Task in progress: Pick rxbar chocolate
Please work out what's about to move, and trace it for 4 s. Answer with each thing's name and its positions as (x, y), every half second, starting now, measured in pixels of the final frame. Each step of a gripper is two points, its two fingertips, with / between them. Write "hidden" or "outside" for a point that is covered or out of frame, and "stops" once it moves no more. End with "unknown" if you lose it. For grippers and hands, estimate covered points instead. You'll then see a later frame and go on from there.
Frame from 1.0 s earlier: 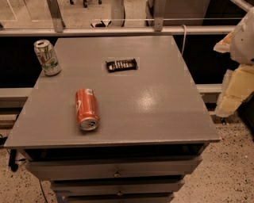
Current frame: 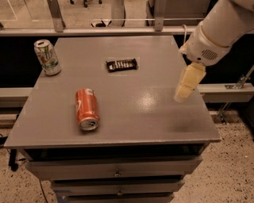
black chocolate rxbar: (122, 65) (122, 65) (122, 65) (122, 65) (122, 65) (122, 65) (122, 65) (121, 65) (117, 64)
robot gripper: (179, 100)/(182, 79) (158, 91)/(160, 72) (141, 82)/(143, 67) (135, 78)/(138, 64) (129, 74)/(133, 61) (126, 74)/(129, 61) (125, 72)/(128, 62) (125, 70)/(127, 64) (123, 65)/(125, 61)

